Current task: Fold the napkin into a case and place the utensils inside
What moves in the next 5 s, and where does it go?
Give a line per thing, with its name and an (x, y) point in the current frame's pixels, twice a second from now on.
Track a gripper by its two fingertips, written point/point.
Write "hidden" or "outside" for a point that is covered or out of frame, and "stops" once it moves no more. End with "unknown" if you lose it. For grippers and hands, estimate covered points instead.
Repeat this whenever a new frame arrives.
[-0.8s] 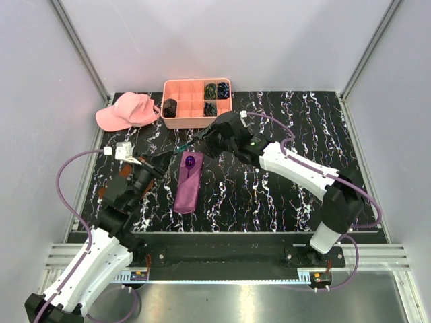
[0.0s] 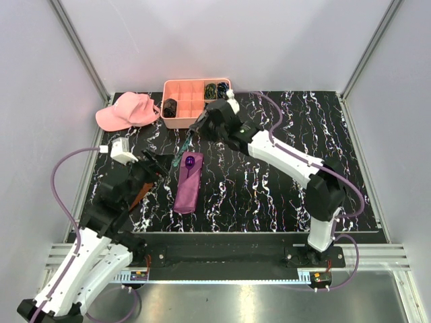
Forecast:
teal utensil: (183, 148) (197, 148) (197, 153) (196, 158) (195, 161) (194, 164) (194, 167) (193, 170) (193, 172) hidden hidden
robot's left gripper: (157, 160)/(172, 154) (172, 189)/(172, 189) (182, 197)/(182, 197) (184, 200)/(184, 200) (184, 204)/(184, 204) (184, 209)/(184, 209) (184, 210)/(184, 210) (185, 210)/(185, 210) (185, 210)/(185, 210) (186, 210)/(186, 210) (184, 198)/(187, 197)
robot's right gripper: (194, 129)/(194, 129) (199, 126)/(199, 126) (199, 132)/(199, 132) (196, 134)/(196, 134) (196, 138)/(196, 138) (198, 144)/(198, 144) (197, 153)/(197, 153) (197, 161)/(197, 161) (196, 170)/(196, 170) (194, 173)/(199, 174) (185, 162)/(204, 161)

